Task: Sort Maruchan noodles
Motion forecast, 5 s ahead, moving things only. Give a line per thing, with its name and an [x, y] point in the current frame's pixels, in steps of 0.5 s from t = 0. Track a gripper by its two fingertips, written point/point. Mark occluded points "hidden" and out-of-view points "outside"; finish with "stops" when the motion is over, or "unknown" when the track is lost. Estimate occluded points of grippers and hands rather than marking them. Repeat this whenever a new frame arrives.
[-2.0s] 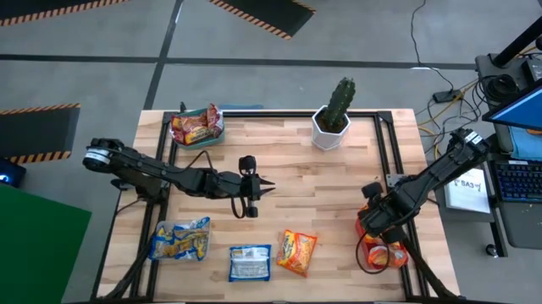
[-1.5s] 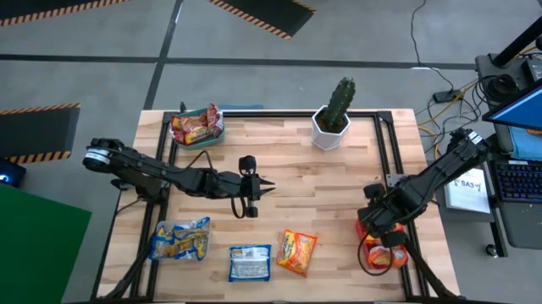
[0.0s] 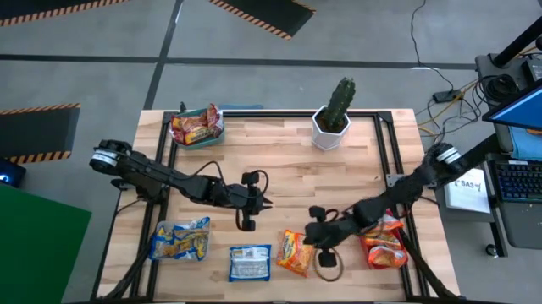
orange noodle packet: [296, 252] [289, 225] [281, 198] [276, 181] [276, 180] [277, 181] [276, 183] stops
robot's left gripper: [272, 204]/[272, 206] [272, 203]/[272, 206] [271, 203]/[271, 206] [270, 194]/[270, 196] [268, 188]/[268, 190] [266, 188]/[266, 190] [261, 185]/[261, 187] stops
robot's right gripper: [303, 243]/[303, 243] [297, 232]/[297, 232] [287, 188]/[287, 188] [288, 191]/[288, 190] [295, 185]/[297, 183] [293, 181]/[300, 173] [300, 180]/[307, 175] [292, 180]/[298, 178] [282, 184]/[291, 180] [268, 183]/[277, 178] [267, 184]/[271, 181]

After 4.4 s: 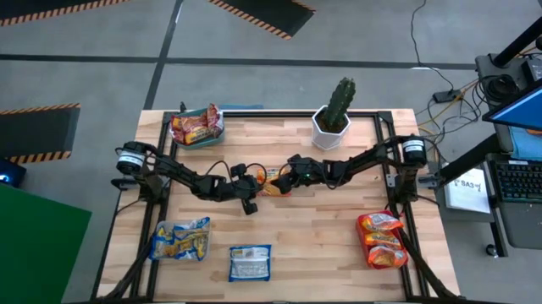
orange noodle packet: [274, 182] [272, 183] [272, 184] [283, 186] [334, 197] [372, 218] [378, 231] stops
robot's right gripper: [271, 182]/[279, 178] [266, 184]/[272, 180] [268, 183]/[269, 182] [281, 182]/[282, 181] [327, 211]/[327, 210] [379, 228]/[379, 226] [385, 225]/[385, 223] [380, 226]/[379, 220] [375, 225]/[374, 225] [378, 225]/[378, 220] [380, 221]/[380, 221]

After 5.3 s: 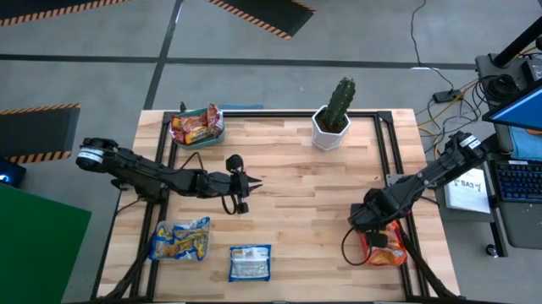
blue and white noodle packet: [250, 263] [250, 263] [250, 263] [250, 263] [250, 263] [252, 262] [258, 240] [265, 210] [265, 209] [267, 205] [267, 204]
robot's left gripper: [261, 181]/[262, 183] [261, 181]/[262, 183] [261, 181]/[262, 184] [257, 193]/[257, 195] [250, 234]/[249, 236] [247, 261]/[247, 263] [258, 228]/[258, 231] [252, 218]/[252, 220] [253, 215]/[253, 217] [253, 207]/[253, 209] [254, 205]/[254, 207]
robot's right gripper: [374, 225]/[374, 225] [376, 223]/[376, 223] [375, 225]/[375, 225] [359, 213]/[359, 213] [315, 217]/[315, 217] [311, 209]/[311, 209] [311, 210]/[311, 210] [312, 194]/[312, 194] [305, 187]/[307, 185] [286, 197]/[293, 190] [277, 203]/[286, 196]

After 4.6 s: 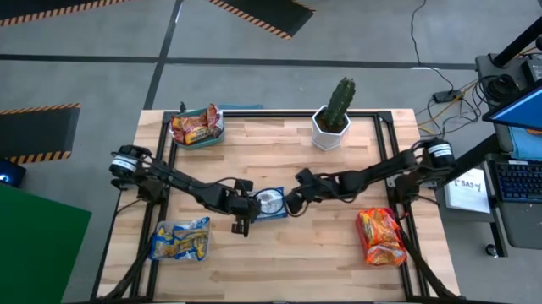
blue and white noodle packet: [267, 205] [267, 203] [266, 203] [262, 203] [248, 198] [225, 194] [200, 208] [192, 223] [185, 237] stops
robot's left gripper: [253, 207]/[253, 209] [254, 205]/[254, 207] [255, 205]/[255, 207] [254, 201]/[254, 203] [239, 188]/[239, 191] [218, 173]/[219, 176] [206, 163]/[207, 165] [205, 162]/[205, 164] [205, 162]/[206, 165] [207, 164]/[207, 166] [209, 171]/[209, 173]
robot's right gripper: [284, 198]/[292, 191] [273, 207]/[282, 198] [262, 210]/[267, 203] [263, 205]/[263, 205] [251, 197]/[251, 197] [233, 192]/[233, 192] [209, 205]/[209, 205] [192, 228]/[192, 228] [190, 233]/[190, 233] [191, 234]/[190, 227] [192, 235]/[191, 224]

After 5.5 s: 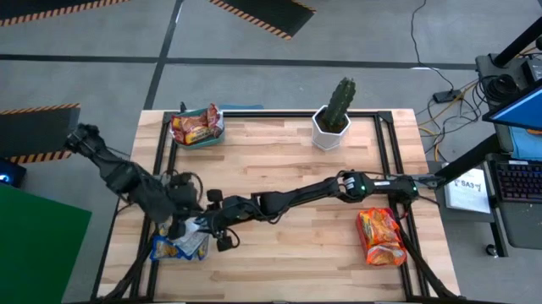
robot's left gripper: [205, 210]/[204, 213] [185, 231]/[185, 233] [182, 239]/[182, 241] [189, 236]/[189, 238] [197, 236]/[197, 238] [233, 233]/[232, 236] [235, 200]/[235, 202] [211, 172]/[211, 175] stops
robot's right gripper: [197, 229]/[196, 219] [199, 226]/[197, 218] [228, 221]/[227, 215] [252, 225]/[251, 221] [259, 230]/[259, 227] [273, 218]/[272, 214] [302, 194]/[301, 190] [325, 174]/[325, 170] [337, 162]/[338, 158] [351, 156]/[353, 153] [348, 152]/[350, 149]

